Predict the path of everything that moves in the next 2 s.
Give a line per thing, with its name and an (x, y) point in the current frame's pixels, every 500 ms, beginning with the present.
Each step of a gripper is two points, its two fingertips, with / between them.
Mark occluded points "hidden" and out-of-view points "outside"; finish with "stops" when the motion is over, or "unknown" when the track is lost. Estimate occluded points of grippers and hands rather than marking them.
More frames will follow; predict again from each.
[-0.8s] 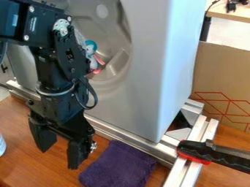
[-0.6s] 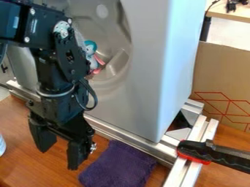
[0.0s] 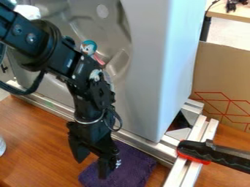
purple cloth: (118, 169) (117, 170) (112, 177) (107, 183) (106, 184)
black robot gripper: (79, 162)/(102, 178) (95, 162)/(116, 175) outside outside outside

